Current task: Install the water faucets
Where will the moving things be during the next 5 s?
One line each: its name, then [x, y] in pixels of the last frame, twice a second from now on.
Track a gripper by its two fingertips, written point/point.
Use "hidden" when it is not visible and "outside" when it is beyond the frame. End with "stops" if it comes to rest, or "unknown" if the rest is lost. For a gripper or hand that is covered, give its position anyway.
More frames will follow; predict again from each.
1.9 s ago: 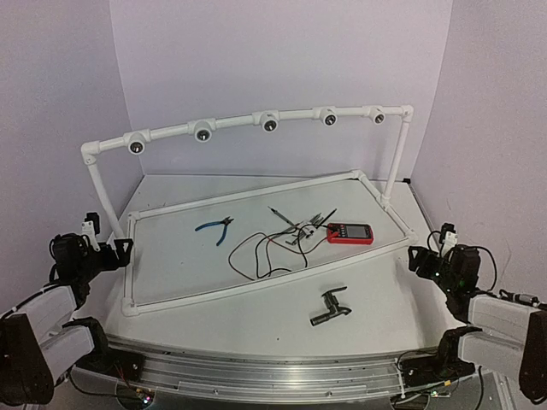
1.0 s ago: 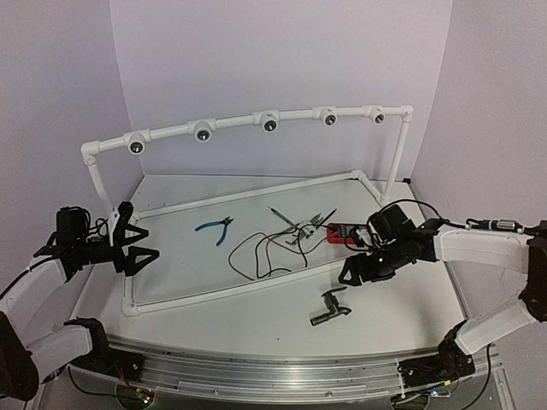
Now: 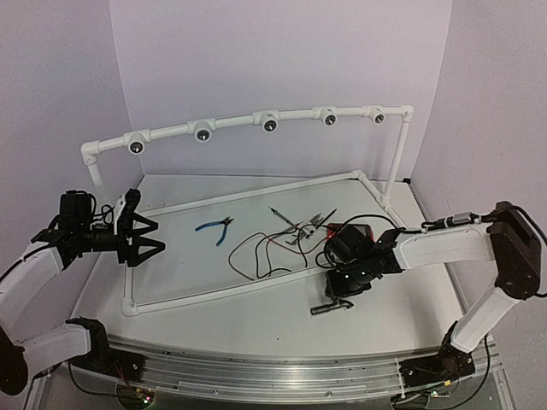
dark metal faucet: [334, 301] [279, 184] [246, 165] [239, 153] [237, 150] [237, 152] [238, 152] [239, 153] [242, 153] [254, 146] [265, 139]
robot's left gripper: [157, 226]/[163, 245] [186, 188]/[188, 209] [214, 166]/[216, 186] [227, 167]/[231, 177] [229, 169]/[230, 173] [227, 170]/[228, 174] [225, 170]/[225, 175] [226, 170]/[225, 176] [227, 171]/[225, 177] [226, 165]/[224, 178] [199, 84]/[211, 111]
robot's right gripper: [327, 292]/[336, 290] [274, 169]/[286, 167] [236, 154]/[249, 150] [234, 141]/[247, 137] [233, 137]/[246, 134] [227, 152]/[248, 142] [265, 155]/[286, 138] [254, 168]/[256, 152] [235, 169]/[237, 161] [232, 166]/[234, 161] [262, 149]/[268, 145]

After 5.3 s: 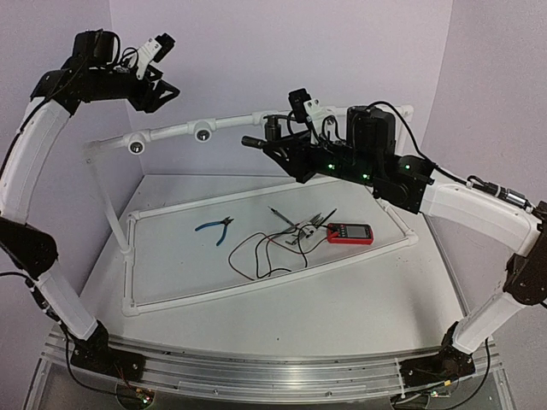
dark metal faucet: [272, 135] [271, 139] [270, 145] [266, 147] [257, 143] [250, 149] [246, 154] [245, 147] [244, 148] [241, 150] [238, 148]
white PVC pipe frame with sockets: [251, 203] [251, 203] [251, 203] [253, 205] [259, 211] stops
robot's left gripper: [162, 77]/[178, 94] [106, 104]/[118, 111] [111, 123]/[118, 137] [124, 137]/[128, 149] [136, 146]/[138, 154] [138, 149]/[140, 155] [139, 150]/[141, 156] [139, 152]/[141, 161] stops
robot's right gripper: [265, 148]/[271, 144] [265, 156]/[271, 152] [264, 159]/[271, 155] [262, 161]/[268, 158] [249, 154]/[257, 151] [240, 167]/[249, 164] [239, 170]/[249, 166] [243, 154]/[253, 150] [241, 155]/[252, 151] [240, 161]/[250, 157] [237, 157]/[247, 153]

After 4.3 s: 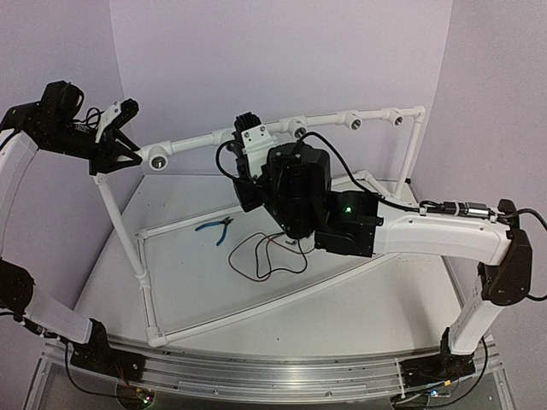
dark metal faucet: [243, 150] [239, 148] [235, 146] [244, 144] [252, 143] [254, 143] [255, 142] [255, 140] [255, 139] stops
robot's left gripper: [140, 152]/[142, 161] [140, 152]/[142, 160] [141, 149]/[143, 158] [142, 145]/[145, 163] [147, 108]/[147, 131] [204, 134]/[203, 163] [227, 126]/[231, 150] [239, 137]/[241, 156] [244, 142]/[245, 149] [244, 145]/[246, 152] [241, 136]/[243, 143]
robot's right gripper: [241, 160]/[251, 156] [237, 157]/[247, 153] [233, 156]/[244, 153] [235, 152]/[244, 156] [247, 142]/[253, 149] [251, 142]/[255, 149] [249, 143]/[254, 149] [247, 145]/[254, 150] [245, 145]/[252, 150] [247, 153]/[257, 156] [242, 154]/[270, 156]

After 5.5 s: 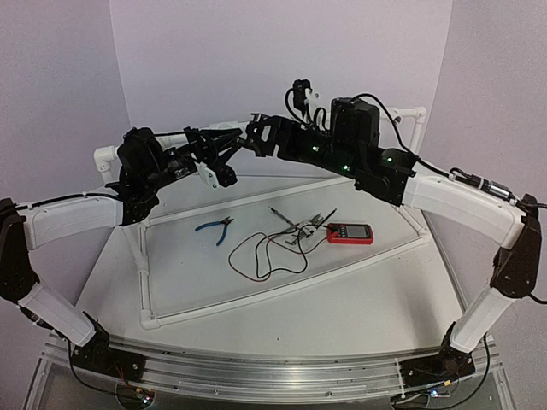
dark metal faucet: [254, 134] [251, 133] [257, 130] [261, 133] [262, 136] [264, 140] [273, 144] [282, 148] [283, 155] [278, 156] [269, 154]
white PVC pipe frame with sockets: [260, 208] [260, 208] [260, 208] [260, 208] [260, 208] [260, 208] [265, 214] [269, 220] stops
robot's left gripper: [240, 133]/[242, 140] [238, 132]/[239, 138] [217, 116]/[218, 151] [207, 73]/[217, 101] [156, 89]/[169, 100] [168, 132]/[174, 140] [184, 142]/[185, 156] [200, 131]/[200, 153] [196, 135]/[198, 162] [205, 134]/[207, 160] [192, 135]/[193, 159]
robot's right gripper: [249, 128]/[270, 134] [243, 128]/[251, 130] [248, 131]/[258, 130] [253, 132]/[263, 131] [254, 134]/[264, 133] [253, 139]/[263, 137] [254, 148]/[264, 146] [273, 147]/[283, 145] [275, 155]/[285, 152] [274, 155]/[283, 152] [261, 152]/[272, 148]

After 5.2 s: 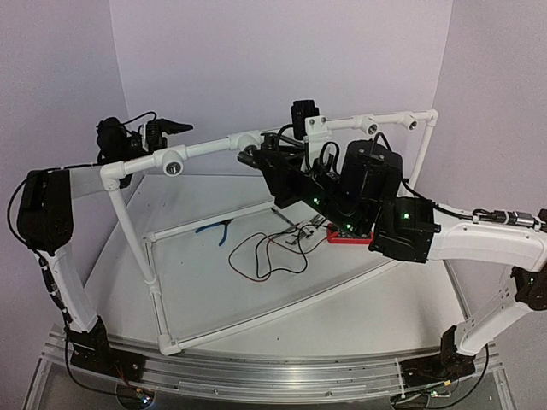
dark metal faucet: [267, 154] [277, 145] [276, 151] [274, 151] [270, 149] [266, 149] [263, 149] [258, 151] [254, 153] [251, 155] [256, 154]
robot's left gripper: [191, 128]/[192, 149] [193, 102]/[197, 115] [204, 110]/[209, 123] [208, 124]/[214, 143] [208, 138]/[216, 160] [213, 149]/[216, 157] stops
robot's right gripper: [259, 152]/[271, 149] [268, 144]/[280, 141] [268, 152]/[281, 148] [267, 153]/[279, 149] [262, 151]/[274, 148] [257, 151]/[270, 146] [262, 147]/[275, 143] [250, 147]/[263, 142] [244, 142]/[258, 136] [247, 152]/[261, 147] [248, 143]/[262, 142]

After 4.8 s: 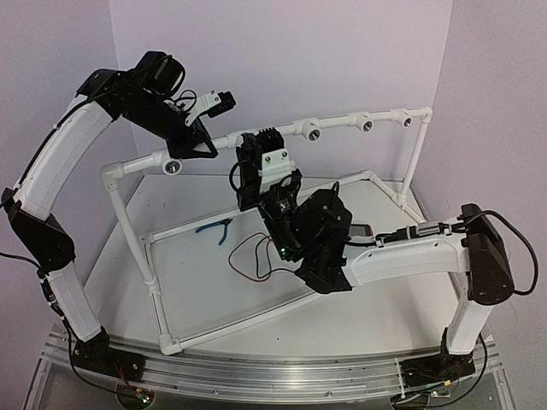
dark metal faucet: [250, 155] [265, 153] [271, 153] [255, 145] [252, 142] [263, 136] [266, 124] [245, 121] [251, 117] [262, 114] [252, 114]
robot's left gripper: [214, 149]/[217, 155] [214, 149]/[217, 155] [213, 148]/[216, 155] [213, 149]/[216, 155] [214, 149]/[217, 155] [221, 136]/[228, 154] [221, 112]/[212, 149] [247, 133]/[241, 156] [243, 141]/[241, 149] [253, 129]/[252, 137] [236, 98]/[238, 106]
robot's right gripper: [243, 148]/[257, 145] [262, 145]/[272, 149] [273, 141]/[281, 149] [242, 130]/[256, 132] [236, 149]/[251, 146] [256, 128]/[271, 123] [245, 129]/[255, 121] [232, 127]/[241, 119] [237, 121]/[245, 114] [237, 132]/[260, 117] [282, 115]/[304, 113]

